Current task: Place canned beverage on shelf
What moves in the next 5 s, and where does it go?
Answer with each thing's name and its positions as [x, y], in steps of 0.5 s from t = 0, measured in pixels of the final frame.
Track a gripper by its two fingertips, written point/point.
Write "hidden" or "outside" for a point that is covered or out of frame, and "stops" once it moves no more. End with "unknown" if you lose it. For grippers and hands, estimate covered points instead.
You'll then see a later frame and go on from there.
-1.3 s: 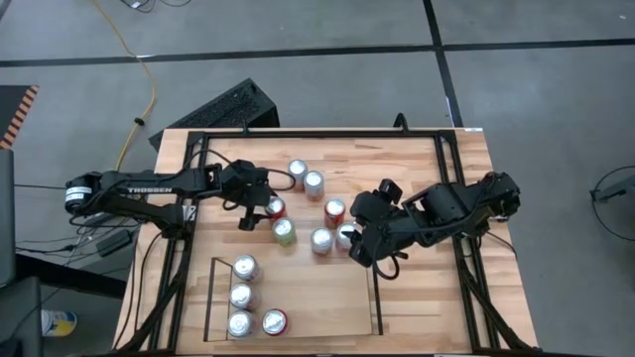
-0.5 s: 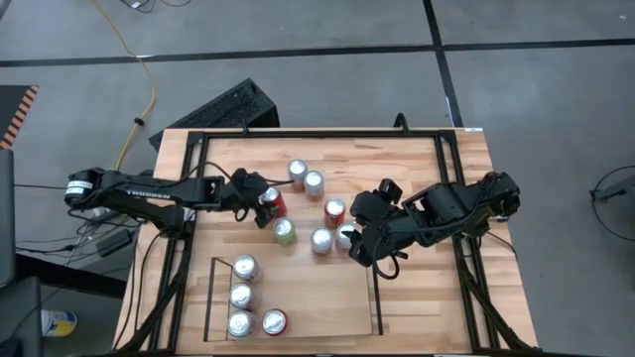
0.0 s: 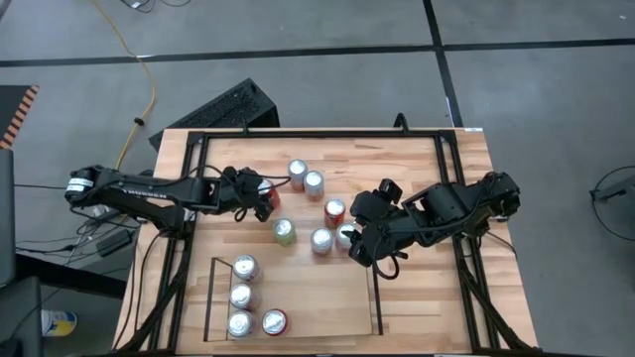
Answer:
robot's left gripper: [260, 181]/[271, 193] [254, 175]/[266, 188] [259, 182]/[271, 195] [263, 184]/[278, 201] [267, 180]/[273, 203] [267, 186]/[268, 208] [269, 185]/[270, 207] stops

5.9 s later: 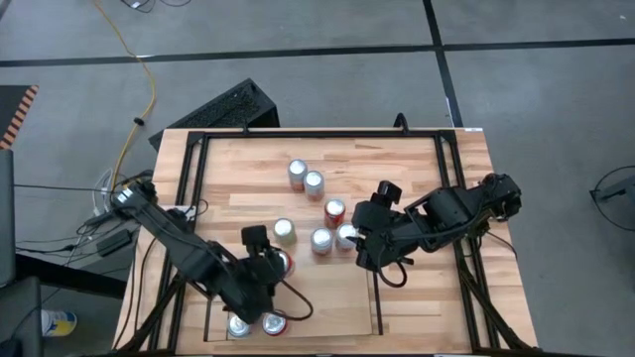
red soda can: [282, 264] [279, 276] [276, 282] [274, 283] [272, 287] stops
robot's left gripper: [282, 251]/[284, 273] [279, 263]/[283, 285] [279, 271]/[282, 292] [277, 272]/[281, 293] [276, 275]/[279, 295] [276, 278]/[278, 299] [274, 279]/[277, 300] [276, 275]/[278, 301] [273, 274]/[277, 300] [266, 244]/[269, 270] [297, 182]/[298, 208]
robot's right gripper: [348, 236]/[356, 210] [349, 238]/[356, 212] [348, 238]/[356, 212] [348, 238]/[356, 211] [348, 238]/[356, 211] [348, 235]/[355, 209] [347, 232]/[355, 206] [347, 232]/[355, 206] [347, 232]/[355, 206] [343, 218]/[355, 194] [347, 204]/[362, 184]

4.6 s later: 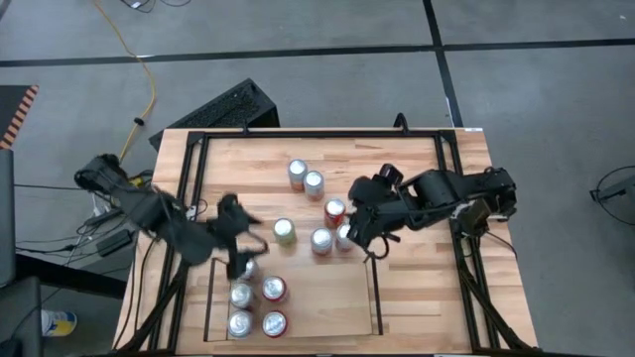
red soda can: [334, 213] [334, 213] [334, 213] [334, 213] [330, 213] [320, 212] [300, 211] [293, 220] [304, 249] [305, 270] [306, 282]
robot's left gripper: [267, 224]/[271, 250] [305, 182]/[305, 207] [333, 188]/[329, 210] [341, 194]/[336, 215] [339, 201]/[334, 219] [331, 195]/[328, 213] [308, 178]/[306, 199] [285, 200]/[275, 224] [313, 239]/[301, 257] [320, 270]/[305, 285] [318, 277]/[301, 291]
robot's right gripper: [347, 211]/[360, 189] [346, 205]/[362, 185] [347, 209]/[363, 190] [347, 211]/[362, 191] [347, 212]/[362, 191] [348, 213]/[362, 192] [348, 210]/[362, 188] [335, 221]/[346, 196] [357, 228]/[368, 203] [363, 236]/[373, 210] [364, 238]/[373, 212]

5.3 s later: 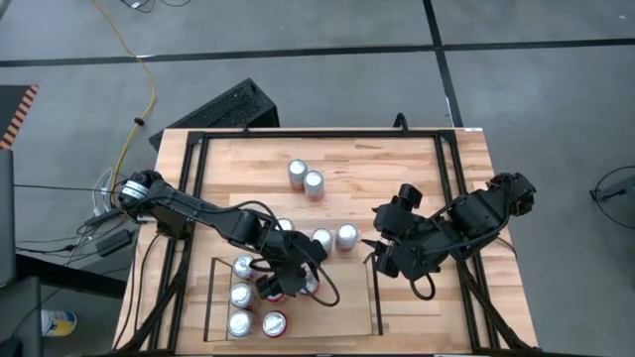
robot's left gripper: [319, 280]/[299, 295] [324, 261]/[309, 282] [310, 249]/[316, 272] [300, 251]/[309, 275] [302, 259]/[316, 280] [296, 267]/[313, 285] [301, 270]/[317, 288] [303, 269]/[319, 288] [303, 274]/[319, 292] [303, 277]/[317, 294] [310, 278]/[319, 294]

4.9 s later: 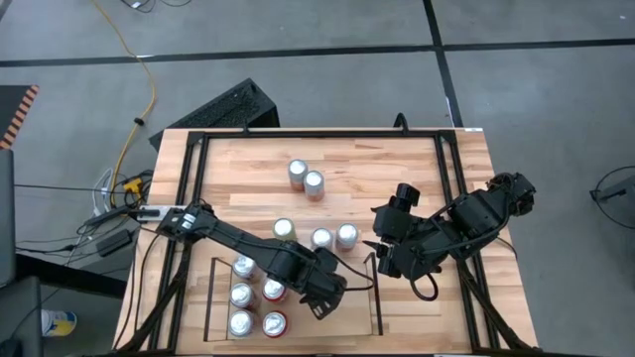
red soda can: hidden hidden hidden [323, 256] [319, 243] [295, 257] [272, 267] [275, 265] stops
robot's left gripper: [309, 279]/[319, 294] [316, 273]/[318, 291] [324, 257]/[319, 276] [332, 238]/[326, 255] [320, 232]/[309, 249] [293, 246]/[277, 258] [272, 250]/[255, 258] [277, 255]/[260, 263] [280, 264]/[262, 267] stops
robot's right gripper: [365, 239]/[372, 212] [369, 247]/[375, 219] [374, 259]/[378, 229] [382, 262]/[385, 232] [391, 274]/[394, 243] [386, 267]/[393, 238] [375, 255]/[385, 227] [372, 248]/[382, 220] stops

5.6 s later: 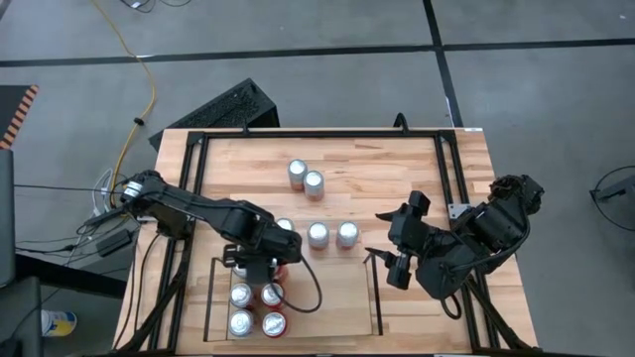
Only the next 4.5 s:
robot's left gripper: [279, 264]/[261, 266] [280, 265]/[262, 267] [281, 266]/[263, 268] [281, 266]/[264, 268] [282, 266]/[264, 268] [284, 265]/[262, 268] [291, 250]/[270, 257] [284, 215]/[268, 236] [250, 196]/[238, 224] [221, 187]/[209, 216]
robot's right gripper: [367, 246]/[376, 218] [367, 246]/[376, 218] [367, 246]/[376, 218] [368, 246]/[376, 218] [368, 247]/[376, 218] [368, 246]/[376, 217] [369, 246]/[377, 217] [349, 231]/[360, 207] [332, 220]/[338, 198] [340, 231]/[343, 210]

